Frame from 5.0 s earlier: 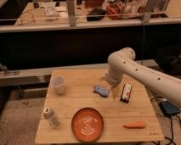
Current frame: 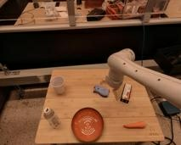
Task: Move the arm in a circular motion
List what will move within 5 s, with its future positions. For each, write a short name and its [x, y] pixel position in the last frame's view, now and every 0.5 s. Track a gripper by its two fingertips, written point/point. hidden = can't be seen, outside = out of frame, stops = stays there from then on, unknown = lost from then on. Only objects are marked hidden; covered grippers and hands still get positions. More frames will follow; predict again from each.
robot's right gripper: [117, 101]/[102, 87] [117, 100]/[102, 86] [117, 100]/[102, 86] [116, 99]/[102, 86] [116, 99]/[101, 86] [116, 99]/[101, 85] [117, 99]/[102, 85] [121, 104]/[107, 90] [124, 115]/[108, 98] [115, 125]/[95, 110] [96, 127]/[74, 117]

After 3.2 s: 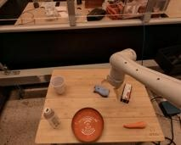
robot's right gripper: [118, 99]/[103, 86] [123, 108]/[108, 93] [123, 120]/[105, 104] [107, 128]/[86, 115] [92, 122]/[70, 113] [92, 101]/[73, 93] [104, 96]/[88, 86] [121, 100]/[106, 87] [130, 111]/[112, 97] [120, 128]/[98, 116] [97, 131]/[74, 123]

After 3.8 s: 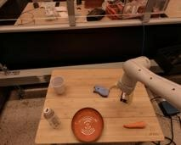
robot's right gripper: [128, 105]/[111, 92] [127, 123]/[107, 109] [106, 132]/[83, 122] [90, 124]/[67, 116] [91, 103]/[71, 95] [106, 97]/[89, 87] [122, 102]/[105, 90] [126, 118]/[106, 107] [113, 126]/[91, 118] [97, 121]/[74, 115] [94, 103]/[73, 97]

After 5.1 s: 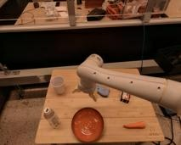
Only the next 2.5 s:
robot's right gripper: [94, 101]/[74, 95] [108, 100]/[91, 90] [121, 109]/[104, 96] [122, 127]/[101, 114] [106, 134]/[82, 124] [96, 125]/[72, 119]

